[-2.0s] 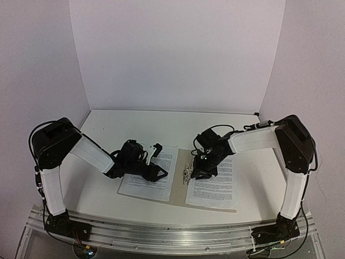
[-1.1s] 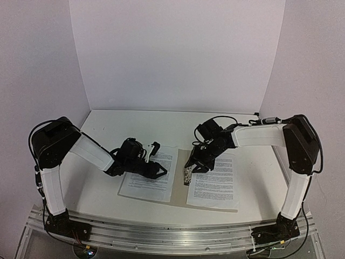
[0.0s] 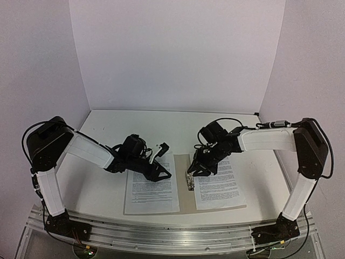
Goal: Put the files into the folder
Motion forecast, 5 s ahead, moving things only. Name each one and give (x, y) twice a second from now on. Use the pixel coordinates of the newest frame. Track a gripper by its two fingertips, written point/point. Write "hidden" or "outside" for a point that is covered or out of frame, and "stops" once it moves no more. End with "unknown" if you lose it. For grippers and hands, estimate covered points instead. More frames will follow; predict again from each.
robot's right gripper: (189, 171)/(194, 175) (186, 171)/(190, 174) (187, 176)/(192, 179) (184, 169)/(191, 173) (188, 177)/(191, 179) (189, 181)/(191, 182) (189, 183)/(191, 184) (190, 185)/(190, 185) (190, 185)/(191, 185) stops

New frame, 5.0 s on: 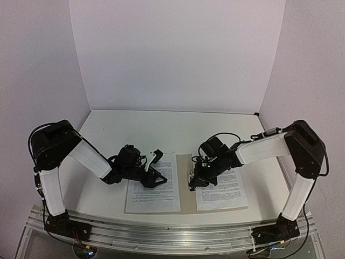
printed paper sheets: (219, 181) (219, 181) (219, 181) (220, 176) (220, 175) (219, 175) (218, 175) (218, 175) (217, 176) (219, 174) (220, 173)
robot's right gripper: (193, 186)/(193, 186) (193, 187)/(193, 187) (194, 187)/(194, 187) (197, 184)/(197, 184) (197, 185)/(197, 185) (196, 185)/(196, 185) (194, 184)/(194, 184) (194, 183)/(194, 183) (191, 183)/(192, 183) (192, 182)/(197, 184) (200, 179)/(207, 181)

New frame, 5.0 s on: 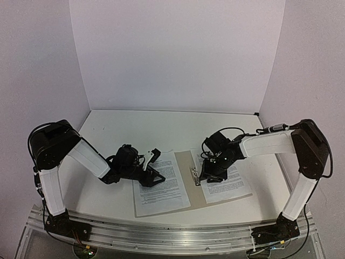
beige clip folder: (189, 180) (189, 180) (189, 180) (189, 180) (191, 180) (191, 180) (191, 180) (192, 179) (189, 174) (187, 169) (191, 168)
robot's left gripper: (158, 174)/(164, 179) (164, 166)/(172, 175) (125, 160)/(140, 156) (132, 174)/(143, 165) (134, 173)/(142, 165) (134, 172)/(143, 165) (134, 172)/(143, 165) (130, 165)/(141, 157) (131, 174)/(142, 166) (143, 163)/(149, 157) (152, 156)/(157, 151)
robot's right gripper: (200, 179)/(208, 181) (220, 156)/(234, 162) (232, 163)/(247, 167) (229, 165)/(242, 169) (234, 166)/(246, 170) (194, 159)/(210, 158) (191, 178)/(201, 176) (197, 177)/(202, 177) (197, 173)/(201, 175) (194, 170)/(198, 173) (184, 165)/(192, 169)

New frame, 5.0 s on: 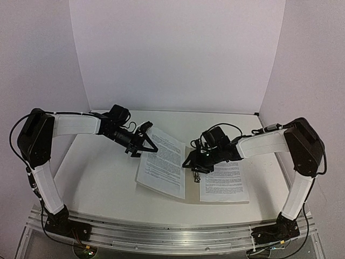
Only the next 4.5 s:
beige clip folder: (190, 168) (195, 167) (196, 165) (198, 165) (188, 167) (184, 170) stops
printed paper sheets: (223, 174) (225, 174) (225, 175) (220, 175) (196, 175) hidden hidden hidden hidden hidden
robot's left gripper: (152, 156)/(157, 151) (156, 150)/(161, 146) (159, 145)/(164, 142) (172, 138)/(176, 137) (193, 155)/(198, 156) (199, 153)/(203, 155) (155, 154)/(162, 157) (154, 168)/(161, 170) (155, 168)/(161, 170) (117, 140)/(129, 140)
robot's right gripper: (184, 165)/(192, 169) (219, 149)/(232, 154) (260, 171)/(260, 171) (245, 170)/(245, 170) (215, 169)/(215, 169) (226, 167)/(226, 168) (224, 165)/(224, 165) (213, 163)/(214, 163) (217, 162)/(218, 163) (258, 127)/(272, 133)

